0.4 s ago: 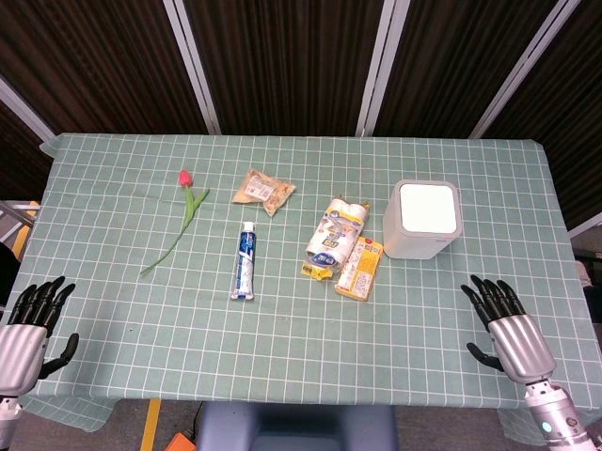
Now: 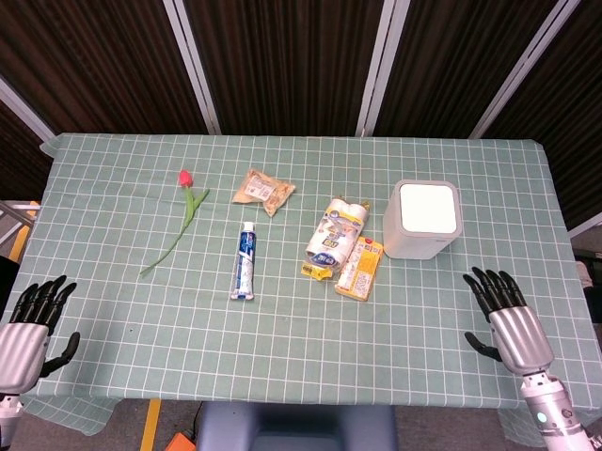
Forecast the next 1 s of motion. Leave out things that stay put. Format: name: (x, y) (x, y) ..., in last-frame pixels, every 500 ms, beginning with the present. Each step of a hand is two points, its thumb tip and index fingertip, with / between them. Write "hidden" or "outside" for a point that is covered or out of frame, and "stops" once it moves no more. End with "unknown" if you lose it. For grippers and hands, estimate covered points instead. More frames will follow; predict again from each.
right robot hand: (467, 334)/(465, 276) (454, 272)/(445, 231) (435, 263)/(424, 222)

